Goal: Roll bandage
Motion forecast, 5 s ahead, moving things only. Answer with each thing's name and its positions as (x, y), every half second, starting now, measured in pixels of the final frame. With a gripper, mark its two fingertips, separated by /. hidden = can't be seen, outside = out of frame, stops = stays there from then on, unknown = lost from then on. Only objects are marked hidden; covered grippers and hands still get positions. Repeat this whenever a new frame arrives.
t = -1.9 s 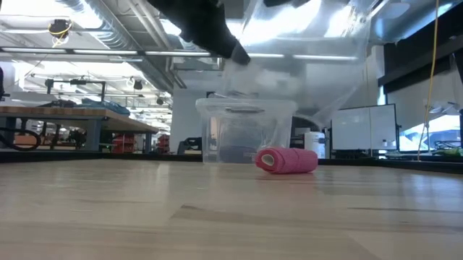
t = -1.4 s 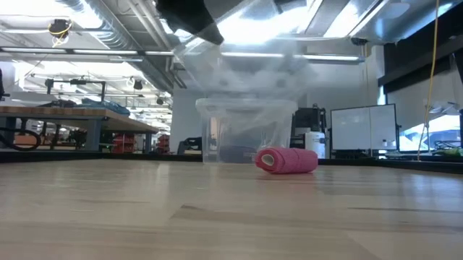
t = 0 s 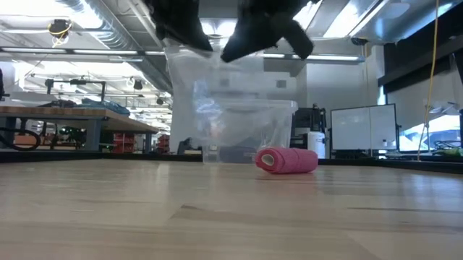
clear zip bag: (219, 95) (225, 108) (234, 118) stops
robot's left gripper: (211, 55)/(211, 55) (206, 60)/(206, 60) (200, 94)/(200, 94) (201, 94)/(201, 94) (204, 92)/(204, 92) stops
robot's right gripper: (223, 62)/(223, 61) (203, 121)/(203, 120) (218, 151)/(218, 151) (223, 157)/(220, 147) (241, 131)/(232, 118) (254, 116)/(240, 104) (226, 110)/(219, 100) (224, 55)/(216, 48) (309, 69)/(295, 64) (318, 138)/(304, 126) (303, 149)/(289, 144)

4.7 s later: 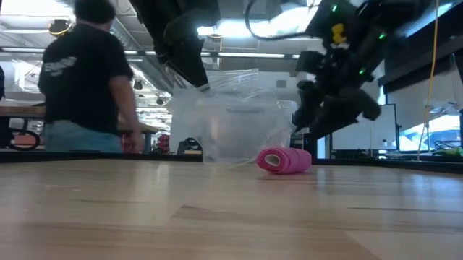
pink bandage roll: (284, 160) (283, 160) (282, 160) (289, 159) (290, 159) (286, 159) (289, 158) (308, 125) (280, 18) (268, 61) (264, 66)
clear zip bag: (231, 118) (231, 118) (231, 118) (231, 118) (231, 118) (231, 118) (232, 117) (235, 114) (245, 108) (235, 116) (230, 106)
robot's left gripper: (207, 91)/(207, 91) (207, 91)/(207, 91) (207, 91)/(207, 91) (207, 91)/(207, 91) (206, 91)/(206, 91) (207, 91)/(207, 91) (207, 91)/(207, 91) (208, 89)/(208, 89) (220, 83)/(221, 83) (223, 82)/(223, 82) (230, 76)/(231, 76)
robot's right gripper: (306, 141)/(292, 130) (302, 159)/(287, 153) (304, 165)/(292, 166) (310, 136)/(298, 141) (316, 157)/(298, 161) (313, 168)/(297, 169) (303, 167)/(294, 166) (339, 134)/(336, 134) (298, 28)/(296, 30) (288, 68)/(287, 66) (283, 73)/(282, 72)

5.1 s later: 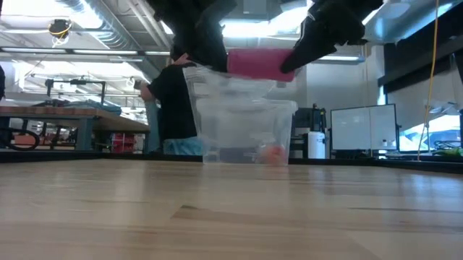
pink bandage roll: (261, 64) (259, 86) (247, 77) (240, 76) (249, 104) (241, 93) (241, 80) (247, 77) (253, 66) (255, 87) (241, 92)
clear zip bag: (229, 105) (217, 83) (223, 74) (231, 74) (241, 110) (237, 107) (237, 97) (241, 94) (259, 97) (260, 105) (242, 85)
robot's left gripper: (231, 76)/(231, 76) (242, 75)/(242, 75) (265, 57)/(266, 56) (267, 61)/(268, 61) (251, 82)/(251, 82) (237, 57)/(237, 57) (243, 55)/(243, 55) (246, 50)/(247, 50) (242, 54)/(242, 53) (240, 63)/(240, 63) (245, 24)/(245, 24)
robot's right gripper: (281, 72)/(281, 71) (276, 89)/(277, 87) (256, 74)/(259, 75) (253, 74)/(258, 76) (270, 83)/(273, 89) (326, 63)/(308, 67) (291, 82)/(280, 79) (280, 76)/(276, 74) (297, 38)/(297, 38) (300, 53)/(299, 53) (299, 53)/(299, 53)

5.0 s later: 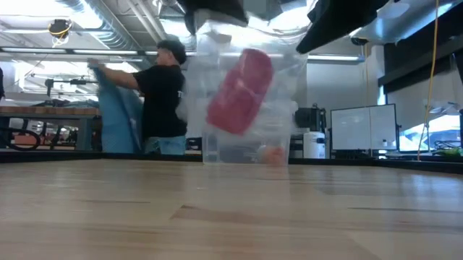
pink bandage roll: (241, 92) (252, 113) (271, 126) (279, 131) (279, 131) (279, 133) (279, 134) (279, 136) (277, 136) stops
clear zip bag: (242, 85) (250, 94) (264, 102) (269, 105) (269, 105) (270, 106) (271, 107) (272, 109) (272, 111) (271, 112) (269, 114)
robot's left gripper: (245, 24)/(245, 24) (244, 38)/(244, 36) (220, 4)/outside (186, 83)/(185, 79) (199, 85)/(198, 82) (199, 86)/(198, 85) (200, 83)/(200, 83) (203, 76)/(203, 76) (205, 70)/(205, 70) (208, 67)/(208, 67) (210, 66)/(210, 66)
robot's right gripper: (299, 53)/(299, 53) (300, 54)/(299, 54) (300, 54)/(299, 54) (299, 54)/(299, 54) (299, 54)/(299, 54) (299, 54)/(299, 54) (307, 53)/(307, 54) outside (214, 59)/(214, 61) (207, 63)/(208, 65) (214, 68)/(214, 68)

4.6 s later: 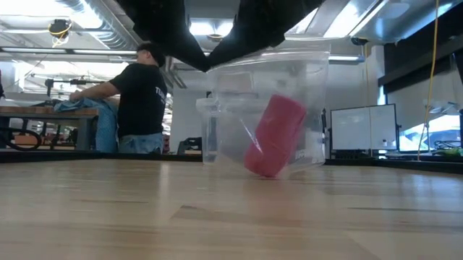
pink bandage roll: (275, 136) (274, 136) (276, 136) (277, 136) (276, 136) (291, 136) (298, 136) stops
clear zip bag: (270, 112) (268, 115) (271, 113) (273, 112) (272, 113) (285, 113) (290, 113) stops
robot's left gripper: (208, 67)/(208, 67) (208, 68)/(208, 68) (207, 68)/(207, 68) (208, 68)/(208, 68) (208, 68)/(208, 68) (205, 71)/(205, 71) (210, 67)/(210, 67) (228, 78)/(229, 76) (233, 76)/(233, 75) stops
robot's right gripper: (207, 65)/(207, 66) (222, 72)/(222, 72) (224, 63)/(223, 64) (211, 62)/(210, 64) (212, 73)/(211, 73) (228, 73)/(228, 73) (241, 83)/(240, 83) (238, 81)/(238, 81) (236, 80)/(235, 80) (237, 72)/(236, 73) (237, 65)/(234, 66)

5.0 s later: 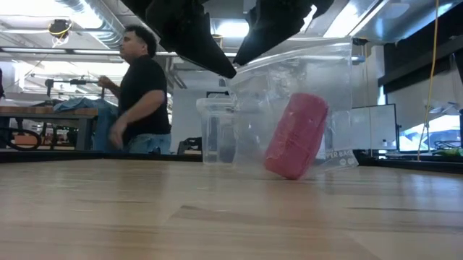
pink bandage roll: (297, 136) (297, 136) (302, 132) (309, 126) (317, 120) (324, 113) (325, 114) (325, 115) (334, 119) (341, 116) (284, 104)
clear zip bag: (292, 113) (290, 113) (297, 110) (303, 104) (309, 98) (315, 92) (316, 95) (317, 97) (327, 100) (336, 97) (282, 91)
robot's left gripper: (234, 74)/(234, 74) (234, 75)/(234, 75) (235, 73)/(235, 73) (220, 88)/(220, 88) (248, 49)/(249, 48) (267, 40)/(275, 32) (283, 48)/(290, 41) (286, 49)/(289, 47) (274, 71)/(274, 71) (263, 79)/(263, 79) (236, 25)/(236, 25)
robot's right gripper: (237, 65)/(235, 66) (236, 72)/(235, 72) (263, 64)/(263, 64) (317, 62)/(315, 62) (309, 51)/(307, 51) (303, 48)/(302, 49) (300, 46)/(299, 47) (299, 45)/(298, 46) (316, 55)/(314, 55) (323, 54)/(321, 54) (277, 41)/(276, 41)

